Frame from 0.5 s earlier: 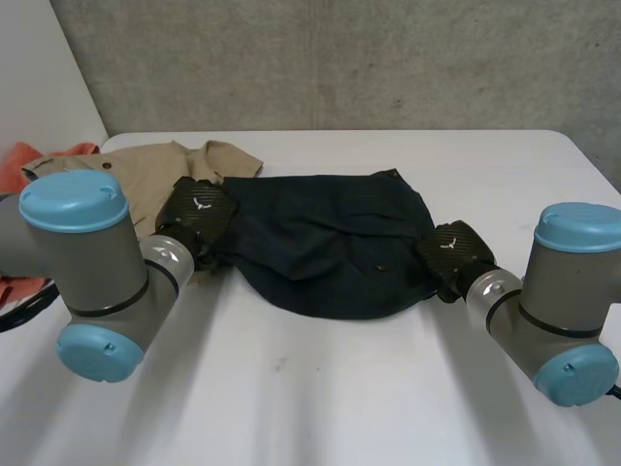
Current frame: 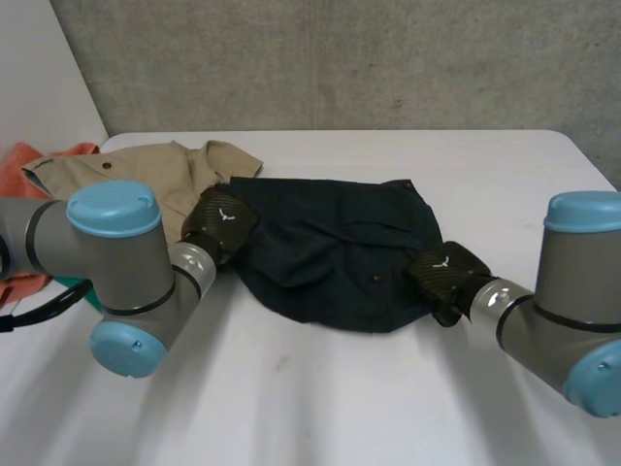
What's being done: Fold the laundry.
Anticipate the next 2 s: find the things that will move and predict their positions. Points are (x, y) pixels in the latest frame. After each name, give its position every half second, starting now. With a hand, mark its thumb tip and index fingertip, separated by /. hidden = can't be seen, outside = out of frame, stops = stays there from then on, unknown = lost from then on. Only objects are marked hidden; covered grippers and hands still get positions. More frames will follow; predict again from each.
dark navy shorts: (338, 251) (347, 273) (356, 294) stops
left robot hand: (233, 258)/(242, 242) (235, 237)/(251, 214) (237, 216)/(260, 185) (244, 225)/(264, 206) (243, 215)/(265, 186)
right robot hand: (431, 309)/(418, 291) (428, 291)/(415, 273) (426, 274)/(412, 254) (427, 145)/(419, 132) (420, 287)/(410, 257)

